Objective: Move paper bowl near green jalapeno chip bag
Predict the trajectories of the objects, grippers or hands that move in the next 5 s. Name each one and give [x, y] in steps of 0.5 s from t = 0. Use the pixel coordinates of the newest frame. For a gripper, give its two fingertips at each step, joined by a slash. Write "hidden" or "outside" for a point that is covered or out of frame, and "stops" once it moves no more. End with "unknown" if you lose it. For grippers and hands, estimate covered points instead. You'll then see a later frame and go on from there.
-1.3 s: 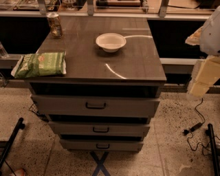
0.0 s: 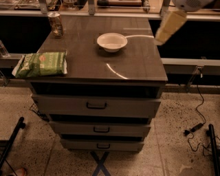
white paper bowl: [111, 43] [111, 43] [111, 43] [111, 43] [111, 43] [111, 43] [111, 43] [111, 43] [111, 41] [111, 39] [113, 31]
robot gripper: [157, 43]/[161, 1] [157, 36]/[161, 0] [143, 41]/[150, 1] [132, 49]/[138, 9] [123, 56]/[128, 15] [118, 56]/[121, 22] [113, 56]/[114, 29] [108, 53]/[108, 37] [108, 46]/[108, 42] [108, 45]/[108, 40] [111, 37]/[111, 32]

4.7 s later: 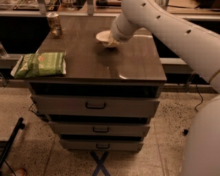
white paper bowl: [111, 39] [112, 29] [103, 28] [94, 32] [89, 36] [86, 40] [83, 42] [81, 45] [79, 46] [80, 54] [81, 57]
robot gripper: [108, 44]/[108, 40] [109, 35]/[109, 31] [101, 36]/[102, 31] [95, 40]/[95, 34] [91, 44]/[90, 38] [88, 48]/[87, 42] [86, 50]/[85, 44] [84, 52]/[83, 46] [82, 54]/[82, 47] [85, 63]/[79, 42] [95, 61]/[90, 31]

